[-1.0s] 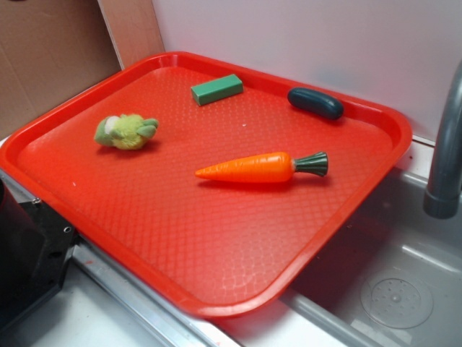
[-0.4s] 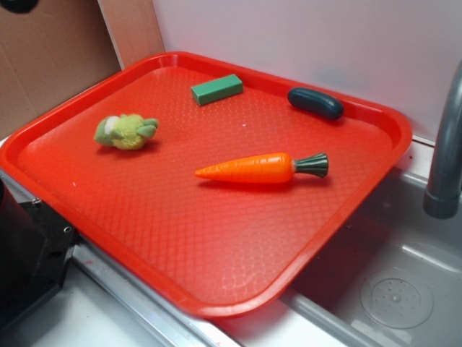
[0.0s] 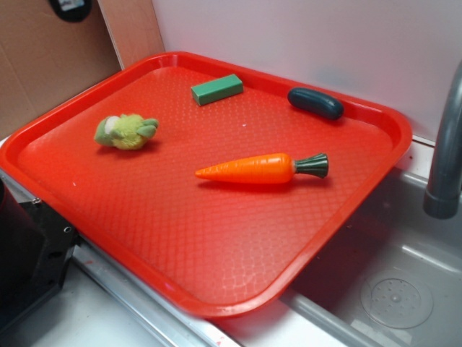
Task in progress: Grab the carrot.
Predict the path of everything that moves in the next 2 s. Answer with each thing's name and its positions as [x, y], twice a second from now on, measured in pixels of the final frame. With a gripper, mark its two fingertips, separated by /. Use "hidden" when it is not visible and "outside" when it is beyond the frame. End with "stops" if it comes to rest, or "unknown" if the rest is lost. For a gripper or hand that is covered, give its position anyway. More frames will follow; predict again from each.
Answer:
robot's right gripper: outside/[86, 14] [167, 32]/[176, 65] [228, 91]/[233, 134] [243, 136]/[250, 181] [249, 160]/[256, 200]

